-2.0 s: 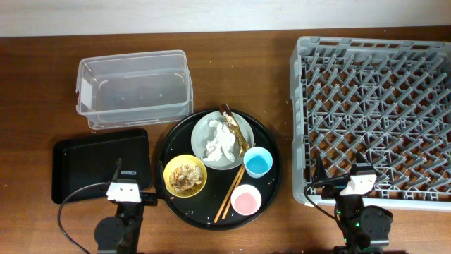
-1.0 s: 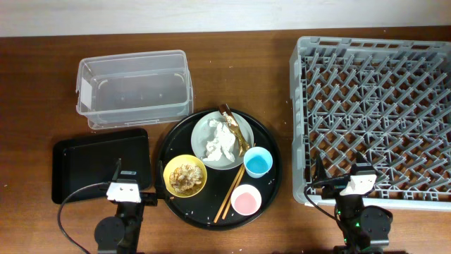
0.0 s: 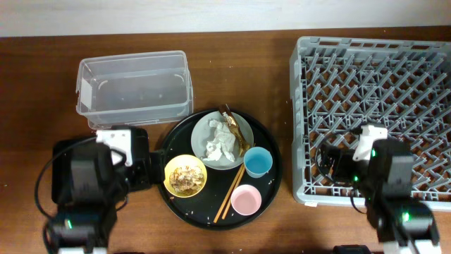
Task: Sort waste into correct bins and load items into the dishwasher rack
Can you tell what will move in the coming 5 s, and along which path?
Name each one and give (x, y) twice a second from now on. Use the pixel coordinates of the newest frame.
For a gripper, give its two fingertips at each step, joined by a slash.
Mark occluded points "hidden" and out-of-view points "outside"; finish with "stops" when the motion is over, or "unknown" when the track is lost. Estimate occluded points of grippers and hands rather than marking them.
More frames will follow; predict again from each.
crumpled white napkin: (220, 141) (220, 141) (220, 142) (220, 143) hidden hidden hidden (149, 87) stops
gold and brown wrapper: (235, 130) (235, 130) (235, 130) (234, 130) (233, 131) (228, 128) (206, 115) (185, 103) (172, 89) (171, 85) (171, 85)
robot's left gripper: (127, 155)/(164, 153) (153, 119)/(186, 120) (209, 139)/(231, 146) (217, 142)/(217, 142) (158, 76)/(159, 76) (186, 90)/(207, 93) (225, 133)/(240, 132) (202, 100)/(202, 100) (141, 85)/(156, 81) (193, 159)/(209, 161) (205, 183)/(206, 184)

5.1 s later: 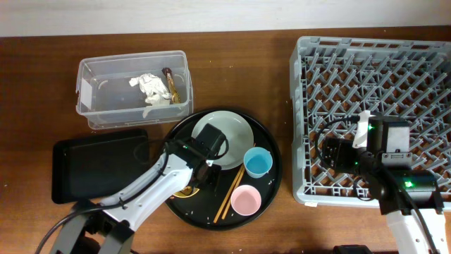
yellow bowl: (185, 176) (174, 163) (134, 149) (124, 145) (108, 142) (117, 138) (177, 162) (179, 168) (167, 169) (173, 169) (172, 168)
food scraps: (185, 178) (174, 167) (132, 153) (119, 155) (105, 167) (104, 168) (104, 168) (100, 165) stops
pink cup: (246, 200) (246, 200) (246, 200) (246, 200) (246, 200) (246, 200) (246, 200) (240, 201) stops
robot's left gripper: (205, 181)/(205, 181) (200, 163)/(200, 163) (142, 139)/(142, 139) (123, 137)/(123, 137) (97, 135)/(97, 135) (109, 131)/(109, 131) (189, 155)/(189, 155) (204, 168)/(204, 168) (175, 167)/(188, 166) (216, 137)/(240, 144) (245, 161)/(245, 161)

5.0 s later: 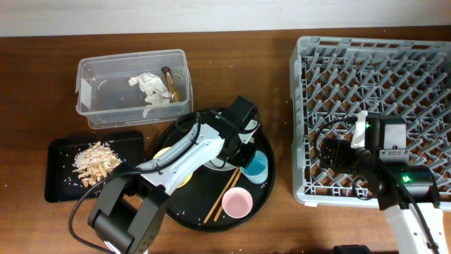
blue cup: (254, 167) (234, 116) (257, 116) (264, 117) (260, 114) (298, 114) (403, 140) (421, 158) (419, 161) stops
pink cup: (237, 202) (237, 202) (237, 202) (237, 202) (237, 202) (237, 202) (237, 202) (237, 202) (237, 202) (235, 193) (236, 110)
robot's left gripper: (245, 161)/(245, 161) (223, 118)/(223, 118) (247, 115)/(247, 115) (254, 118)/(254, 118) (253, 118)/(254, 117) (198, 133)/(212, 128) (169, 133)/(186, 130) (168, 133)/(186, 130) (203, 150)/(224, 153) (224, 199)/(224, 199) (227, 109)/(227, 109)
robot's right gripper: (323, 147)/(360, 153) (315, 134)/(350, 138) (270, 137)/(280, 126) (261, 137)/(270, 122) (262, 130)/(269, 117) (288, 131)/(303, 128) (412, 132)/(433, 146) (411, 144)/(439, 172) (357, 120)/(388, 138) (344, 124)/(377, 138) (296, 124)/(321, 123)

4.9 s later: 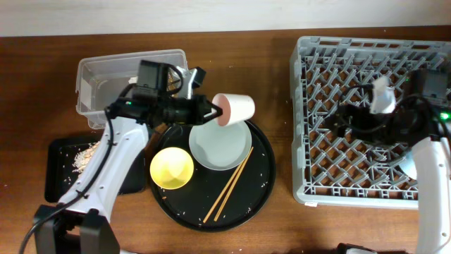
pink cup: (234, 109) (245, 113) (241, 115) (273, 110) (425, 96) (420, 125) (412, 129) stops
grey plate: (220, 140) (220, 140) (220, 140) (220, 140) (220, 140) (220, 140) (220, 140) (220, 140) (219, 140) (230, 122) (339, 60)
robot's left gripper: (223, 113)/(223, 113) (235, 116)/(235, 116) (236, 118)/(236, 118) (193, 124)/(206, 119) (157, 127)/(175, 123) (156, 129)/(176, 123) (149, 135)/(170, 129) (138, 143)/(161, 138) stops
robot's right gripper: (324, 122)/(353, 130) (245, 131)/(256, 108) (240, 131)/(245, 114) (270, 124)/(286, 117) (412, 99)/(432, 110) (406, 107)/(435, 131) (314, 98)/(346, 105) (242, 145)/(261, 143) (244, 144)/(253, 143) (261, 120)/(261, 120) (379, 68)/(379, 68)

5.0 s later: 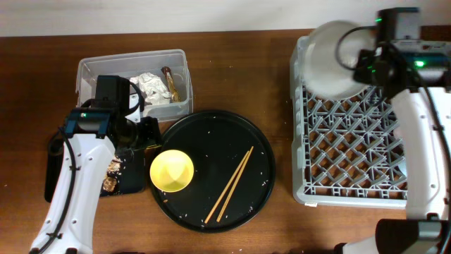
yellow bowl: (172, 171) (172, 171) (172, 171) (173, 171) (183, 167) (224, 126) (362, 61) (364, 72) (357, 73) (350, 75) (341, 81)
grey plate: (339, 60) (380, 71) (413, 80) stops
robot's left gripper: (138, 144)/(161, 138) (138, 143)/(161, 138) (138, 143)/(161, 138) (119, 156)/(146, 147) (115, 158)/(145, 148) stops
robot's right gripper: (379, 68)/(379, 68) outside (423, 75)/(440, 77) (259, 108)/(287, 103) (190, 175)/(206, 168) (245, 119)/(245, 119) (403, 62)/(403, 62) (365, 75)/(365, 75) (370, 74)/(370, 74) (368, 75)/(368, 75) (350, 96)/(360, 95)

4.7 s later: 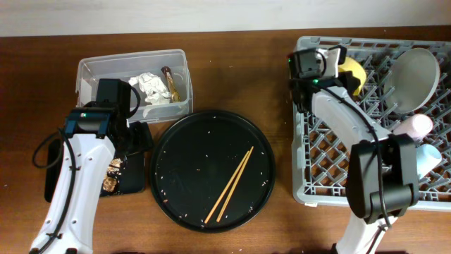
yellow bowl: (347, 75) (337, 85) (330, 91) (330, 91) (330, 91) hidden hidden (330, 91) stops
wooden chopstick: (227, 187) (227, 187) (227, 187) (226, 186) (225, 185) (225, 184) (225, 184) (226, 185) (247, 176) (282, 162) (310, 151)
wooden chopstick: (235, 184) (235, 184) (235, 184) (235, 184) (237, 172) (267, 162) (305, 152) (312, 150) stops
round black tray: (213, 170) (213, 170) (213, 170) (212, 170) (210, 172) (210, 172) (210, 172) (209, 172) (207, 173) (206, 175) (204, 177)
robot's left gripper: (115, 155)/(146, 145) (114, 156)/(146, 145) (113, 156)/(148, 144) (113, 156)/(148, 144) (113, 156)/(148, 144) (113, 156)/(148, 144) (113, 156)/(149, 144) (113, 156)/(149, 144) (114, 156)/(149, 144) (114, 156)/(150, 144) (121, 141)/(158, 132)
robot's right gripper: (359, 82)/(359, 82) (326, 98)/(343, 98) (234, 182)/(250, 183) (230, 186)/(243, 188) (240, 180)/(241, 180) (306, 127)/(307, 127) (301, 115)/(314, 115) (220, 174)/(235, 173) (235, 175)/(235, 175) (316, 127)/(316, 127) (328, 114)/(343, 116)

